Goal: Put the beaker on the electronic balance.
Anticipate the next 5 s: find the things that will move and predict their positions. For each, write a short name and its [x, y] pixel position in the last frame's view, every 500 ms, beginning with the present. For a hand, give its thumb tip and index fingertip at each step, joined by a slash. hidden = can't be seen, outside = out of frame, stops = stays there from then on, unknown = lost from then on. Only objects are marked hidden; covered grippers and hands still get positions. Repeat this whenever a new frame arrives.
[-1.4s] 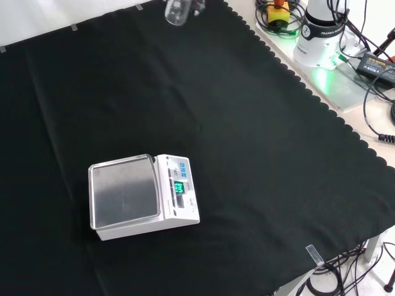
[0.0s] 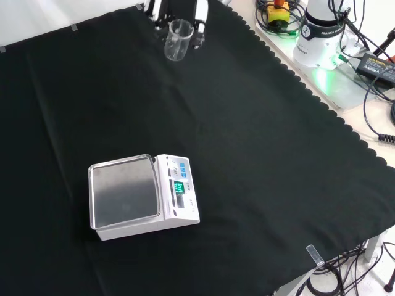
clear glass beaker: [178, 40] [160, 65] [146, 91] [140, 112] [135, 135] [130, 154] [125, 164] [123, 170] [125, 176] [124, 176] [114, 179]
white and black robot hand: [196, 43]/[162, 35] [180, 67]/[143, 60] [166, 90]/[128, 88] [160, 110]/[122, 111] [154, 132]/[117, 135] [148, 150]/[112, 156] [143, 158]/[107, 166] [141, 165]/[106, 173] [142, 171]/[107, 178] [141, 171]/[106, 178] [125, 168]/[62, 176]

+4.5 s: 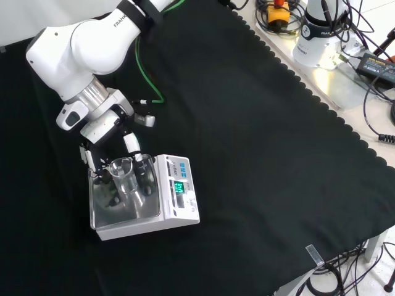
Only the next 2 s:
clear glass beaker: [124, 176] [114, 179] stops
white and black robot hand: [141, 171]/[106, 178] [125, 168]/[62, 176] [123, 168]/[59, 175] [113, 123]/[49, 132] [132, 78]/[71, 92]

